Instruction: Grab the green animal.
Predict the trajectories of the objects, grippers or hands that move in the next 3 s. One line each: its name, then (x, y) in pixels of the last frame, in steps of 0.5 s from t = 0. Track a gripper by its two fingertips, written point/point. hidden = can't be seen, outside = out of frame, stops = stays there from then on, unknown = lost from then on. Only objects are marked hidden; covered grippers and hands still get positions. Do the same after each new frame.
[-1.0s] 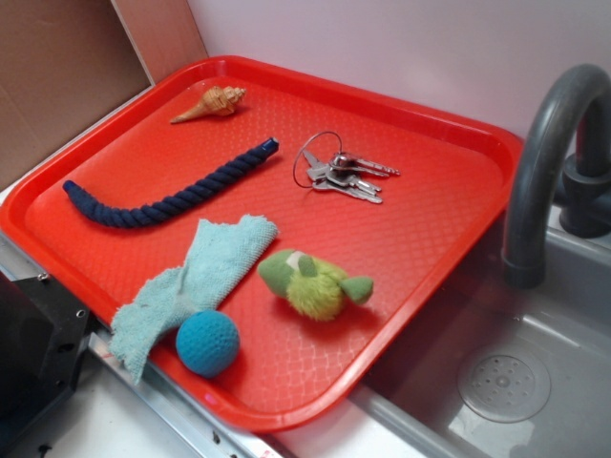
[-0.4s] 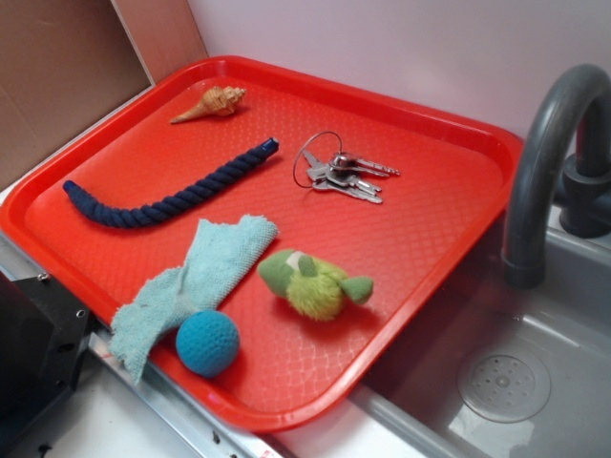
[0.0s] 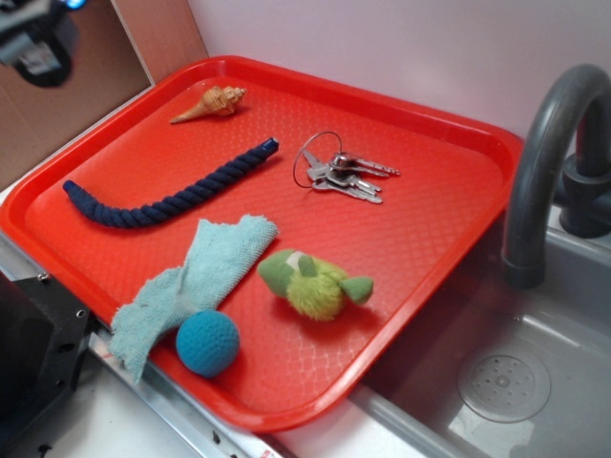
green plush fish: (313, 283) (313, 283) (313, 283) (315, 283) (316, 283) (289, 227) (272, 194)
robot's right gripper: (91, 14)/(81, 66) (242, 75)/(202, 141) (323, 166)/(271, 228) (334, 253)/(286, 313) (347, 289)/(310, 346) (343, 296)/(320, 334) (242, 130)/(240, 164)

